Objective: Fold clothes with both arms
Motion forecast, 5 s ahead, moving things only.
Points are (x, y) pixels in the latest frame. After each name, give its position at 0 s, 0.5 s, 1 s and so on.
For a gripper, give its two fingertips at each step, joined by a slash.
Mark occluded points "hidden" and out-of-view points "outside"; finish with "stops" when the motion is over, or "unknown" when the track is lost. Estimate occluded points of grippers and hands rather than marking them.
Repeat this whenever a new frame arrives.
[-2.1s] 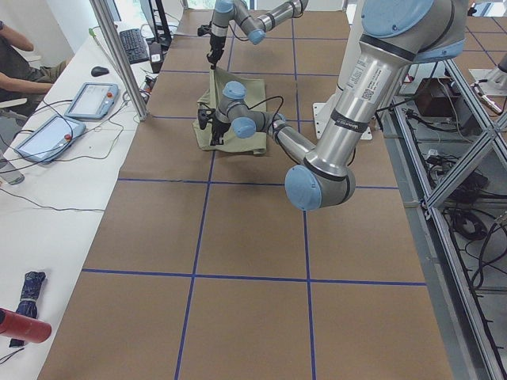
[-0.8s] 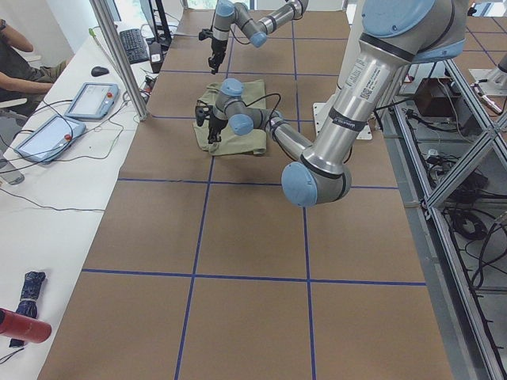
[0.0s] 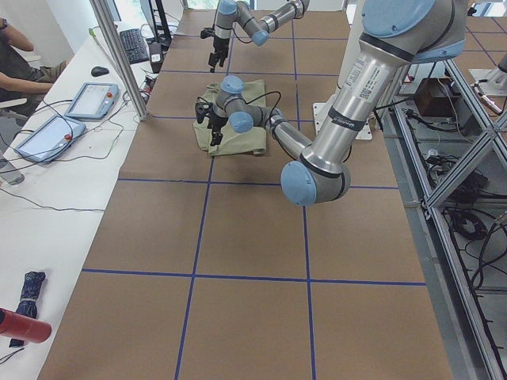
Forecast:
olive green shirt: (232, 117) (232, 117) (232, 117) (232, 117) (232, 117) (246, 110) (260, 104) (266, 101) (273, 97) stops
robot's left gripper: (213, 142)/(210, 126) (215, 135)/(212, 119) (216, 133)/(213, 117) (216, 133)/(213, 117) (216, 133)/(214, 116) (217, 132)/(214, 116) (217, 132)/(214, 116) (217, 132)/(215, 115) (232, 132)/(230, 116) (266, 130)/(261, 115) (278, 134)/(271, 121)
robot's right gripper: (227, 76)/(234, 70) (251, 81)/(256, 73) (257, 85)/(260, 80) (259, 83)/(259, 83) (262, 79)/(262, 79) (279, 75)/(279, 75) (311, 75)/(311, 75) (327, 74)/(327, 72) (304, 72)/(307, 66) (282, 62)/(287, 59) (280, 61)/(285, 58)

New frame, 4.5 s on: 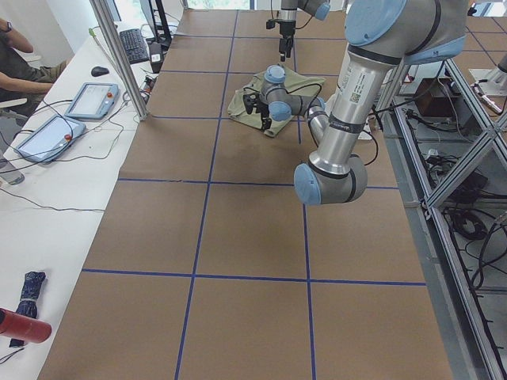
olive green shirt: (273, 97) (273, 97) (273, 97) (271, 98) (270, 99) (262, 106) (250, 112) (236, 117) (229, 120) stops
robot's left gripper: (268, 130)/(262, 115) (278, 135)/(271, 121) (278, 137)/(272, 124) (278, 134)/(275, 129) (270, 131)/(269, 130) (241, 139)/(241, 138) (211, 137)/(210, 136) (186, 129)/(186, 128) (174, 128)/(174, 121) (172, 135)/(172, 119) (189, 131)/(190, 115)
robot's right gripper: (281, 61)/(287, 58) (279, 61)/(285, 58) (278, 62)/(284, 59) (278, 62)/(283, 59) (277, 63)/(283, 60) (276, 63)/(282, 60) (275, 63)/(281, 60) (274, 64)/(280, 61) (273, 64)/(279, 61) (266, 71)/(272, 67) (261, 82)/(264, 75)

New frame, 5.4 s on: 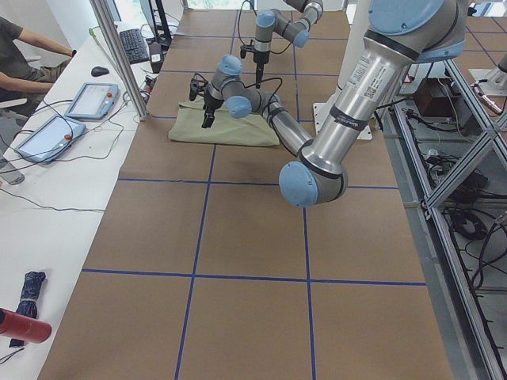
robot's left gripper: (205, 127)/(207, 111) (210, 128)/(211, 111) (213, 130)/(214, 114) (214, 134)/(216, 118) stops
robot's right gripper: (258, 90)/(259, 82) (261, 100)/(258, 91) (264, 109)/(259, 101) (265, 113)/(259, 106) (264, 113)/(261, 109) (264, 113)/(261, 109) (264, 108)/(264, 108) (266, 102)/(266, 102) (268, 98)/(266, 96) (268, 98)/(261, 90) (261, 107)/(254, 99)

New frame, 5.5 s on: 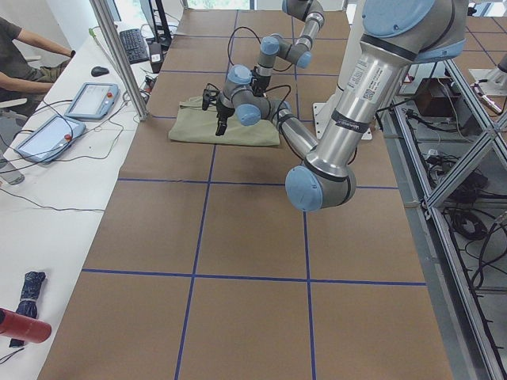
robot's right gripper: (258, 109)/(256, 107) (261, 111)/(259, 108) (262, 111)/(261, 109) (261, 108)/(261, 108) (264, 100)/(264, 100) (264, 99)/(264, 99) (256, 98)/(251, 91) (232, 104)/(228, 93) (225, 104)/(221, 93) stops

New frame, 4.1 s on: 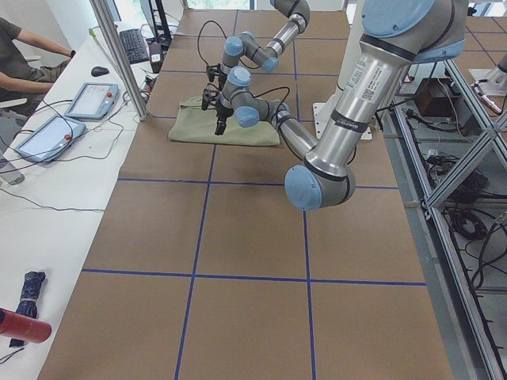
robot's right gripper: (225, 104)/(221, 93) (226, 106)/(222, 94) (228, 107)/(224, 96) (228, 106)/(224, 95) (227, 99)/(223, 89) (224, 93)/(220, 84) (217, 93)/(214, 84) (206, 99)/(203, 88) (202, 103)/(198, 91) (202, 103)/(198, 91) (199, 98)/(196, 86)

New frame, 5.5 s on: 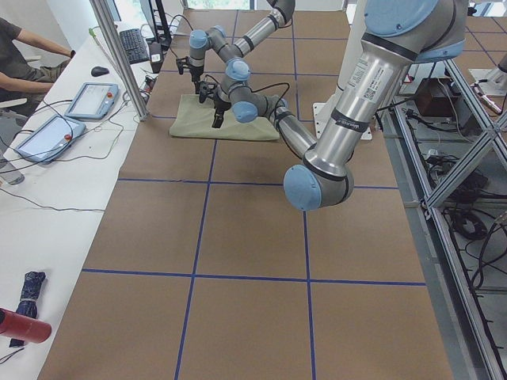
robot's left gripper: (214, 127)/(216, 110) (224, 126)/(224, 109) (254, 124)/(250, 107) (269, 132)/(265, 116) (273, 139)/(268, 123) (275, 142)/(271, 128) (276, 142)/(272, 129) (275, 138)/(273, 131) stops
robot's right gripper: (198, 94)/(195, 83) (206, 91)/(202, 80) (229, 88)/(226, 79) (244, 86)/(243, 77) (249, 85)/(248, 77) stops

